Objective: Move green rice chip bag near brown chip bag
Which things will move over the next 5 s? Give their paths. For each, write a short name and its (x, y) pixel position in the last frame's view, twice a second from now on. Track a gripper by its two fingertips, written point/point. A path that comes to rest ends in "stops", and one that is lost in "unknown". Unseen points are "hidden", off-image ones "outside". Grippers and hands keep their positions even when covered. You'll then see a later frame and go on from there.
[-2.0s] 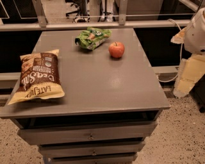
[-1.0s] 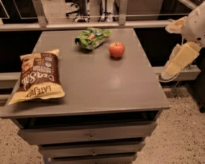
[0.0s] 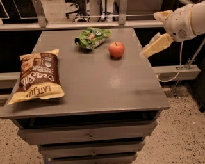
green rice chip bag: (93, 38) (93, 38) (93, 38) (93, 38) (93, 38) (93, 38) (93, 38) (93, 38) (93, 38) (92, 37) (90, 35)
robot gripper: (141, 55)/(154, 15) (138, 55)/(152, 15) (129, 53)/(142, 14) (116, 50)/(127, 12) (103, 47)/(113, 11) (94, 48)/(107, 13) (88, 48)/(103, 15) (87, 48)/(101, 17) (87, 47)/(99, 20) (88, 44)/(96, 24) (90, 37)/(91, 31)

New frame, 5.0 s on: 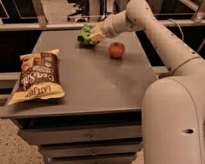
green rice chip bag: (90, 35) (89, 34) (88, 34) (86, 38) (84, 42) stops
robot gripper: (90, 37)/(91, 31) (90, 37)/(90, 32) (90, 36)/(90, 33) (88, 37)/(88, 34) (86, 38)/(86, 35) (87, 44)/(90, 31) (88, 50)/(93, 27) (90, 54)/(97, 21) (88, 55)/(94, 23) (87, 57)/(92, 28) (85, 54)/(87, 34)

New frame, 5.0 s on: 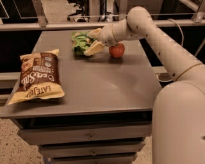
green rice chip bag: (85, 43) (85, 42) (83, 43) (77, 44) (67, 45) (64, 47) (65, 49) (68, 53) (70, 57) (68, 60) (66, 62)
robot gripper: (85, 54)/(87, 34) (87, 51)/(89, 35) (85, 46)/(86, 34) (79, 44)/(80, 34) (72, 44)/(72, 34) (69, 45)/(69, 36) (69, 48)/(69, 38) (71, 52)/(71, 42) (72, 56)/(73, 46) (71, 59)/(72, 49) (70, 61)/(70, 51)

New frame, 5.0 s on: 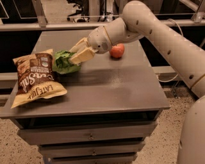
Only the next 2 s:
green rice chip bag: (66, 62) (66, 64) (68, 67) stops
robot gripper: (70, 61)/(70, 51) (72, 64)/(69, 49) (81, 71)/(72, 42) (90, 66)/(87, 37) (103, 55)/(112, 25)

